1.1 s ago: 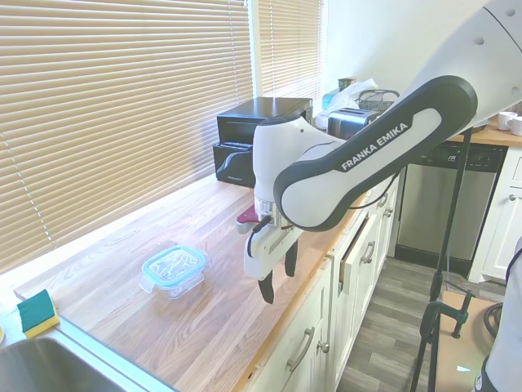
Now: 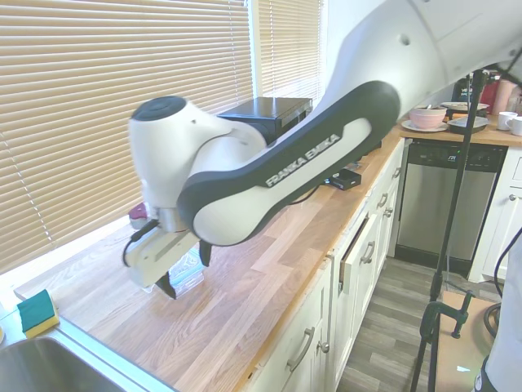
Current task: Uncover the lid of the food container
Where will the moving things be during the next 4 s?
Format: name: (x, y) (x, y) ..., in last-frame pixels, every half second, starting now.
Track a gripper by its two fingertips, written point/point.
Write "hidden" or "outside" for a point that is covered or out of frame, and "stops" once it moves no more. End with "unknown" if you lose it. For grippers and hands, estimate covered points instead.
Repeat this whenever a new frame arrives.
clear lid with blue rim: (174, 265) (174, 265) (174, 265) (174, 265) (174, 265) (174, 265) (174, 264) (176, 254) (180, 240)
robot gripper: (175, 298)/(206, 266) (150, 304)/(182, 270) (146, 304)/(170, 270) (151, 301)/(166, 267) (154, 295)/(168, 262) (155, 291)/(166, 268) (156, 278)/(161, 268) (159, 259)/(163, 254) (164, 236)/(170, 231)

